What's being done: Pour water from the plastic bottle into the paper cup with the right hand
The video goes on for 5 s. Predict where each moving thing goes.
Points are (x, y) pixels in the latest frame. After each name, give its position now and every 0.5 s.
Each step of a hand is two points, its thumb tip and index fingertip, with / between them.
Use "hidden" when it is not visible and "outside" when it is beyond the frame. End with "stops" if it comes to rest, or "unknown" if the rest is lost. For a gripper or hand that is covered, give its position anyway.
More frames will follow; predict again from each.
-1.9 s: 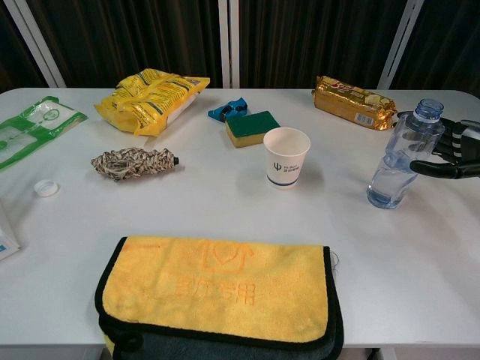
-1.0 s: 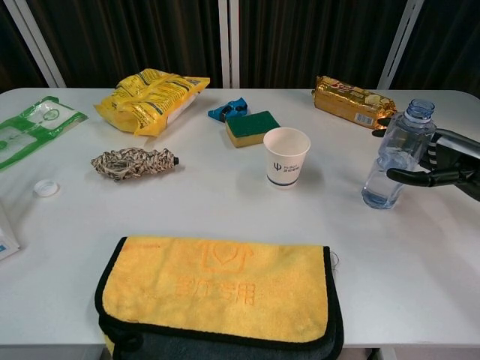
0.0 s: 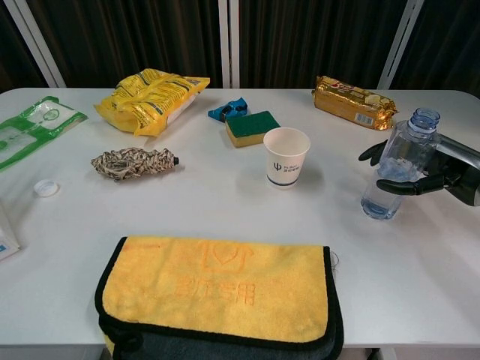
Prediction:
clear plastic water bottle: (401, 165) (413, 158) (429, 137) (418, 117) (394, 109) (365, 110) (350, 113) (341, 112) (337, 111) (334, 109) (330, 107)
right robot hand: (377, 183)/(359, 158) (380, 171)/(371, 161) (393, 149)/(394, 146) (384, 135)/(389, 127) (367, 130)/(376, 120) (343, 131)/(357, 120) (333, 137)/(344, 120) (329, 135)/(336, 118) (327, 132)/(332, 114) (327, 129)/(329, 111) (326, 125)/(325, 107)

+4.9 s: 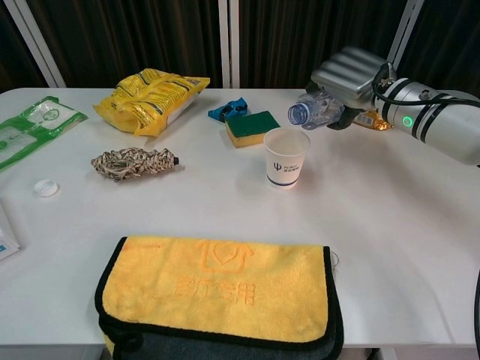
clear plastic water bottle: (331, 107) (329, 105) (329, 103) (331, 102) (333, 99) (345, 95) (375, 99) (395, 121) (394, 143) (391, 153) (390, 153)
right robot hand: (326, 125)/(325, 107) (326, 122)/(323, 105) (328, 119)/(323, 103) (330, 118)/(325, 101) (329, 117)/(328, 101) (331, 116)/(338, 103) (348, 119)/(358, 109) (363, 137)/(367, 129) (363, 157)/(366, 151) (360, 168)/(361, 160) (362, 177)/(352, 142)

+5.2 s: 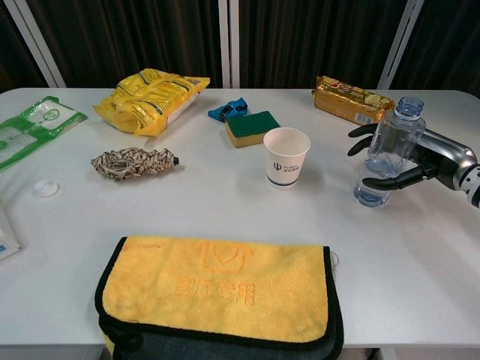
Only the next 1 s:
right robot hand: (362, 181)/(348, 135) (379, 195)/(366, 128) (460, 203)/(428, 125)

